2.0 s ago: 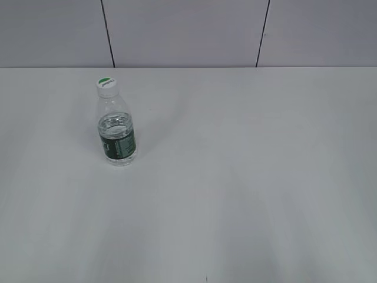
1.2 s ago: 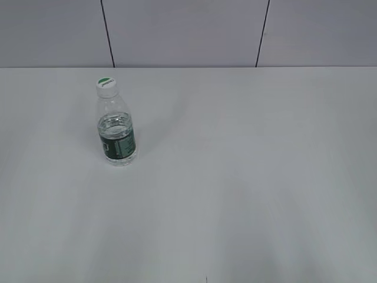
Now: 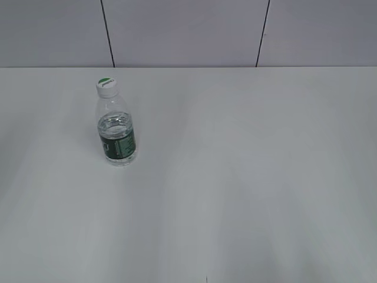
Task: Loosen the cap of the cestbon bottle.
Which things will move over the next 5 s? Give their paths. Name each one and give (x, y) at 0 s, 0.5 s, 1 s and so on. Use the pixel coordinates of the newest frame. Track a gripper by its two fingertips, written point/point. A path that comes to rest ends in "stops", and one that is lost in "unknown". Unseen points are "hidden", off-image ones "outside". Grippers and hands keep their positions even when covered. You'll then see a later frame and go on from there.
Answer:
robot's left gripper: outside outside (22, 65)/(36, 67) (54, 88)/(63, 90) (76, 96)/(80, 102) (76, 105)/(79, 112) (77, 108)/(79, 115) (75, 113)/(78, 120) (73, 110)/(79, 121) (84, 116)/(87, 129) (84, 115)/(87, 130)

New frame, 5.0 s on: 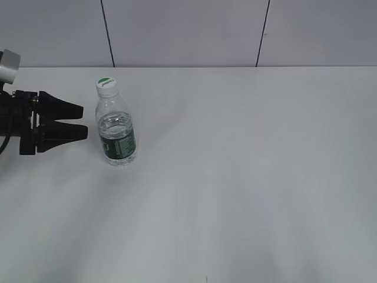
clear water bottle with green label: (116, 124) (116, 124) (116, 124) (118, 124) (119, 125) (121, 125) (124, 125) (126, 123) (132, 124) (165, 132) (181, 127)
robot's left gripper: (84, 115)/(87, 130) (84, 112)/(87, 124) (102, 115)/(108, 129) (114, 129)/(121, 143) (128, 137)/(132, 151) (143, 131)/(147, 147) (146, 132)/(150, 148) (147, 131)/(149, 143) (150, 133)/(152, 145) (187, 141)/(188, 155) (207, 134)/(210, 149)

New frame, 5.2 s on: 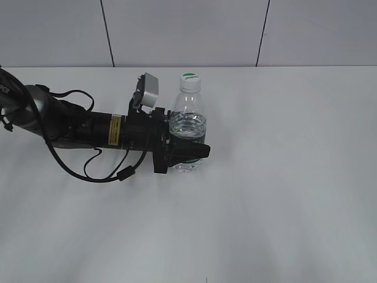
clear water bottle with green label: (188, 125) (188, 126) (188, 133) (188, 135) stops
robot's left gripper: (207, 134)/(210, 148) (207, 135)/(210, 149) (207, 138)/(209, 153) (206, 144)/(209, 158) (206, 144)/(209, 158) (207, 144)/(209, 158) (207, 144)/(209, 159) (207, 144)/(209, 159) (207, 146)/(209, 162) stops
robot's right gripper: outside outside outside outside outside outside (361, 102)/outside (310, 61)/(340, 70) (243, 55)/(272, 62) (202, 77)/(230, 83) (189, 90)/(217, 96)

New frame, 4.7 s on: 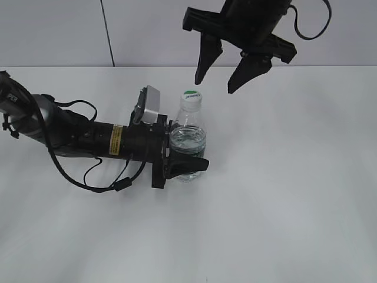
robot's right gripper: (198, 81)/(226, 88) (187, 90)/(215, 97) (181, 83)/(208, 90) (178, 93)/(205, 98) (179, 96)/(206, 100) (182, 97)/(201, 100) (182, 100)/(200, 102) (183, 103)/(200, 101) (186, 105)/(198, 98) (189, 106)/(195, 96) (192, 107)/(193, 94)

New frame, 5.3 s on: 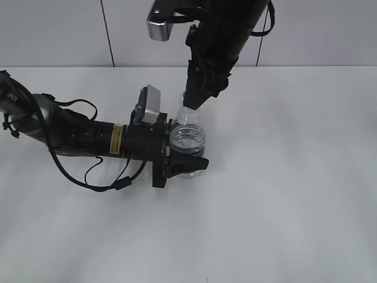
robot's right gripper: (194, 107)/(193, 94) (194, 107)/(193, 94) (200, 114)/(199, 97) (198, 107)/(201, 87) (187, 92)/(208, 83) (184, 78)/(212, 79) (180, 79)/(209, 83) (178, 93)/(207, 96) (178, 99)/(206, 102) (182, 98)/(201, 100) (184, 100)/(200, 97)

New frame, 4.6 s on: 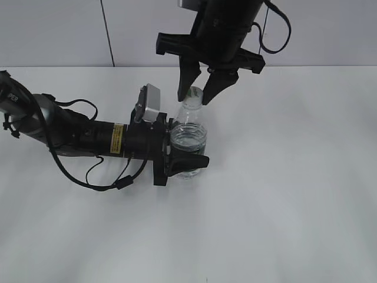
robot's right gripper: (182, 97)/(201, 99) (185, 101)/(199, 95) (189, 103)/(195, 92) (192, 103)/(193, 91) (192, 104)/(192, 91) (192, 104)/(193, 89) (187, 108)/(189, 86) (173, 74)/(190, 59) (174, 61)/(204, 60) (171, 67)/(202, 68) (177, 86)/(207, 85)

